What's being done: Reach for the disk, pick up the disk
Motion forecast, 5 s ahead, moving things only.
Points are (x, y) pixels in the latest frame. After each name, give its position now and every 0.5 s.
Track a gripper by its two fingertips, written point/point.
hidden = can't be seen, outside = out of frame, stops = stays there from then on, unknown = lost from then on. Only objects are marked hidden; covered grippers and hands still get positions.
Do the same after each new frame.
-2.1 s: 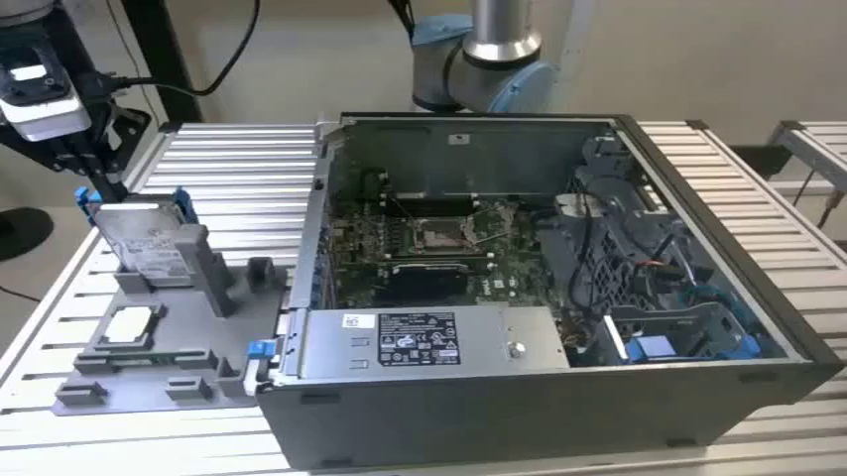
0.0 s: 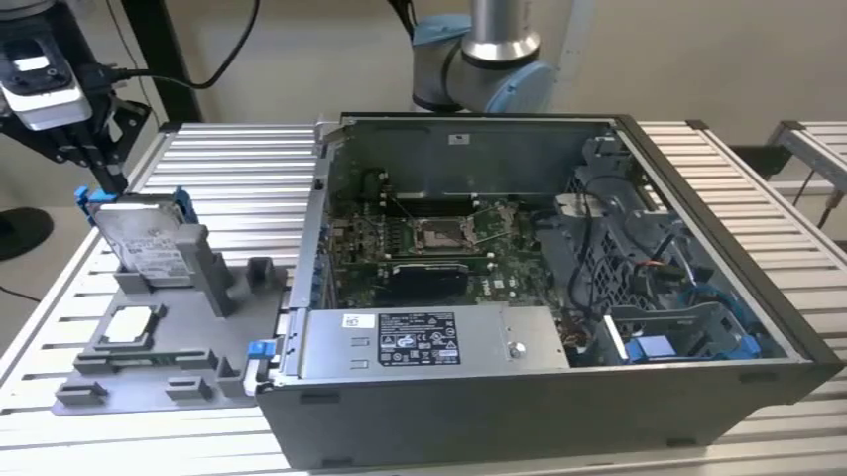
black robot gripper: (112, 194)/(123, 192) (103, 192)/(114, 189) (96, 190)/(107, 186) (91, 186)/(102, 184) stops

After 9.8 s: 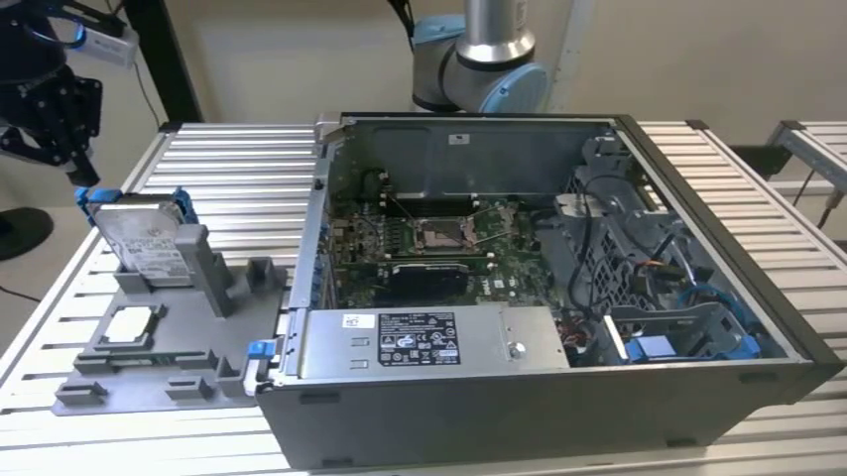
black robot gripper: (86, 186)/(94, 181) (86, 186)/(94, 181) (86, 186)/(94, 181) (86, 186)/(94, 181) (85, 189)/(95, 180) (82, 193)/(98, 177) (83, 196)/(102, 176) (85, 199)/(106, 176) (86, 202)/(110, 175) stops

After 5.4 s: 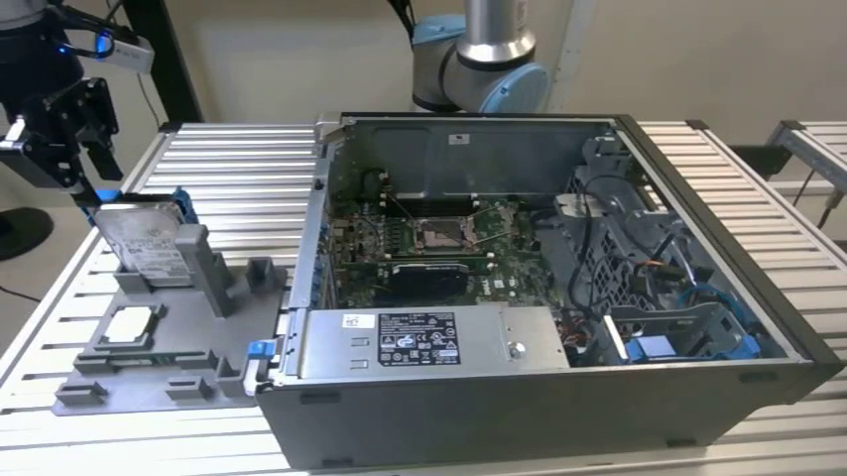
black robot gripper: (89, 206)/(114, 180) (89, 208)/(114, 181) (90, 210)/(115, 182) (91, 213)/(116, 185) (93, 216)/(117, 188) (94, 219)/(118, 191) (96, 221)/(119, 193) (97, 222)/(119, 194) (99, 225)/(122, 197) stops

